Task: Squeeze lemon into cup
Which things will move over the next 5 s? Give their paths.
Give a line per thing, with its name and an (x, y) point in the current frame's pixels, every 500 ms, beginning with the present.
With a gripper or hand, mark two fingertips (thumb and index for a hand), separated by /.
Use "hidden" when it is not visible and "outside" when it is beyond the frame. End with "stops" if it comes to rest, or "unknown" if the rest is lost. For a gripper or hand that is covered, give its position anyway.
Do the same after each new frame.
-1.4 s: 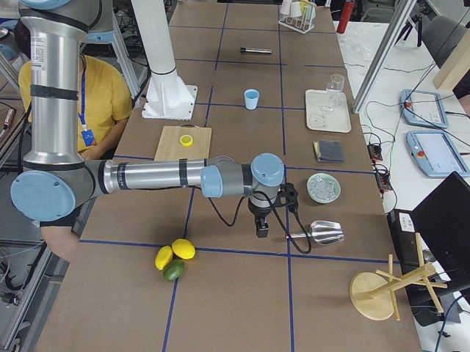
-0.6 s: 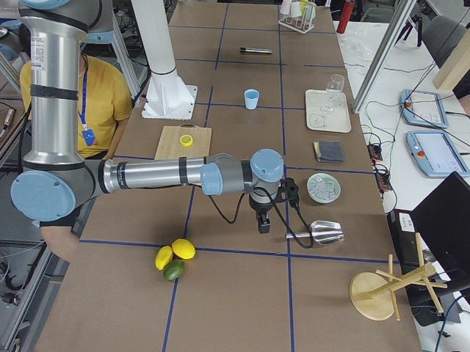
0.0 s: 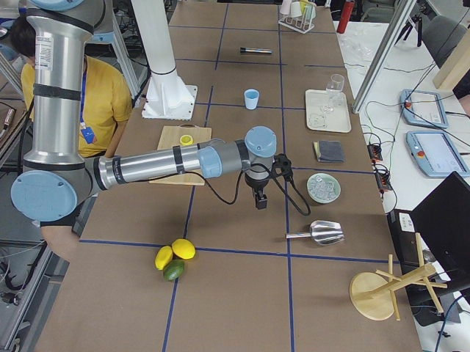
hand on the left: outside outside outside outside (73, 193)/(70, 197) (74, 194)/(71, 199) (75, 194)/(72, 200) (76, 195)/(73, 201) (76, 194)/(73, 199) (85, 200)/(82, 205) (91, 204)/(87, 210)
robot's right gripper: (252, 184)/(258, 206) (237, 152)/(241, 172) (217, 135)/(218, 152) (201, 126)/(200, 142) (191, 129)/(190, 144) (189, 132)/(187, 146) (188, 132)/(187, 146) (189, 133)/(187, 147) stops

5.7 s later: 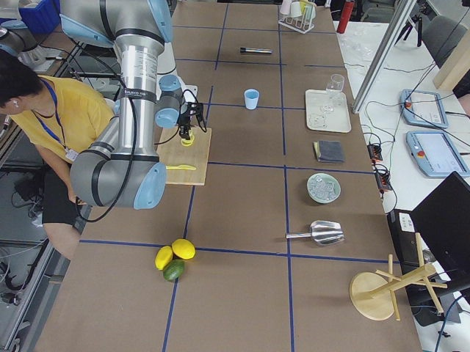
yellow lemon slice: (189, 134) (205, 117) (221, 100) hidden hidden hidden hidden hidden hidden hidden hidden
hand on the left: (81, 199)/(78, 204) (82, 196)/(79, 202) (84, 194)/(81, 201) (84, 191)/(80, 198) (82, 189)/(79, 195) (81, 186)/(77, 193) (87, 190)/(84, 198) (87, 189)/(83, 197) (83, 185)/(79, 193) (80, 183)/(76, 190) (80, 187)/(76, 194)
hand on the right: outside outside (88, 208)/(90, 213) (88, 207)/(91, 212) (89, 205)/(91, 211) (89, 204)/(92, 210) (93, 196)/(95, 202) (91, 190)/(94, 195) (87, 185)/(90, 190) (84, 181)/(87, 186) (82, 182)/(87, 186)
robot's left gripper: outside outside outside outside outside outside outside (269, 5)/(265, 10) (267, 25)/(265, 30) (265, 40)/(264, 46) (265, 46)/(263, 53)
robot's right gripper: (189, 132)/(188, 139) (195, 124)/(194, 131) (217, 101)/(215, 109) (244, 86)/(242, 94) (256, 84)/(253, 91) (254, 88)/(251, 95) (253, 87)/(250, 97) (258, 84)/(254, 96) (259, 91)/(256, 106) stops

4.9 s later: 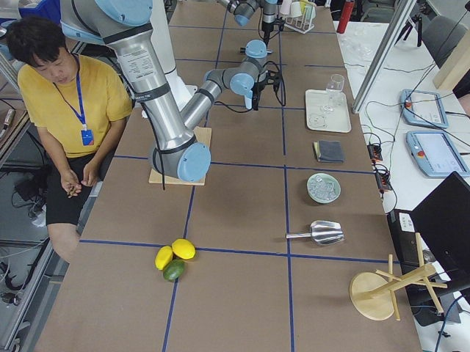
metal muddler with black tip: (256, 51) (256, 51) (256, 51) (256, 50) (256, 49) (258, 45) (262, 43) (272, 43) (274, 47) (269, 56) (264, 65)
robot's left gripper: (265, 45)/(263, 52) (263, 48)/(262, 54) (263, 49)/(262, 54) (262, 52)/(261, 55) (262, 52)/(261, 54) (264, 50)/(263, 51) (271, 44)/(269, 45) (281, 41)/(278, 43) (283, 40)/(280, 42) (271, 52)/(269, 54) (267, 60)/(265, 62)
robot's right gripper: (258, 95)/(255, 110) (258, 95)/(255, 110) (258, 95)/(255, 110) (258, 95)/(256, 110) (262, 101)/(259, 117) (266, 126)/(265, 144) (268, 139)/(267, 159) (268, 143)/(267, 164) stops

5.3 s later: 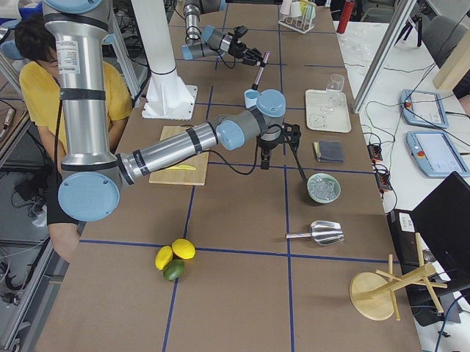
metal muddler with black tip: (261, 70) (260, 75) (259, 79) (257, 82) (255, 85) (256, 83) (260, 71) (263, 60) (271, 57) (271, 55) (265, 48)
robot's left gripper: (267, 63)/(265, 65) (266, 67)/(264, 69) (264, 73)/(262, 76) (262, 78)/(260, 81) (260, 80)/(258, 83) (260, 80)/(257, 82) (260, 66)/(257, 68) (267, 47)/(264, 49) (281, 52)/(277, 55) (280, 51)/(277, 54) (271, 43)/(269, 44)

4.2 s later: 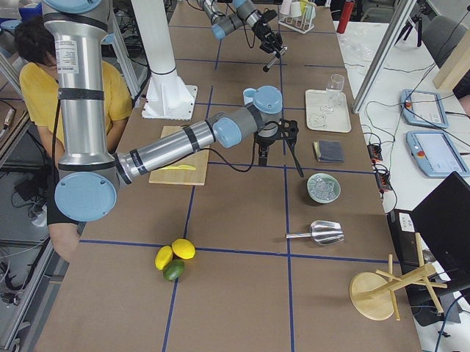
metal muddler with black tip: (275, 59) (269, 52) (263, 45) (260, 44) (258, 46) (256, 47) stops
robot's left gripper: (282, 55)/(279, 57) (277, 48)/(274, 50) (269, 43)/(269, 45) (266, 45)/(266, 47) (263, 48)/(263, 50) (262, 48)/(261, 51) (260, 48)/(260, 50) (260, 48)/(260, 50) (260, 46)/(260, 51) (263, 41)/(261, 49) (274, 15)/(271, 21)
robot's right gripper: (264, 142)/(263, 163) (262, 142)/(260, 162) (262, 141)/(260, 162) (262, 140)/(260, 160) (262, 139)/(260, 159) (262, 138)/(260, 159) (261, 138)/(260, 158) (261, 138)/(260, 158) (261, 137)/(260, 158) (261, 138)/(259, 159) (260, 151)/(258, 171)

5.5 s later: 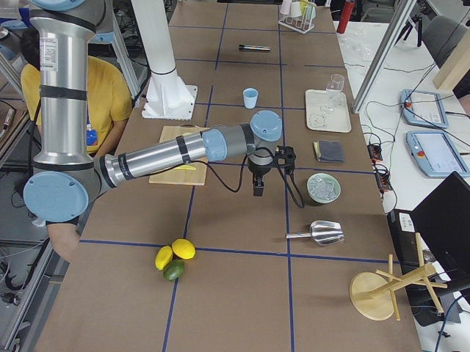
robot's right gripper: (256, 170)/(256, 192) (250, 193)/(252, 216) (247, 201)/(248, 224) stops

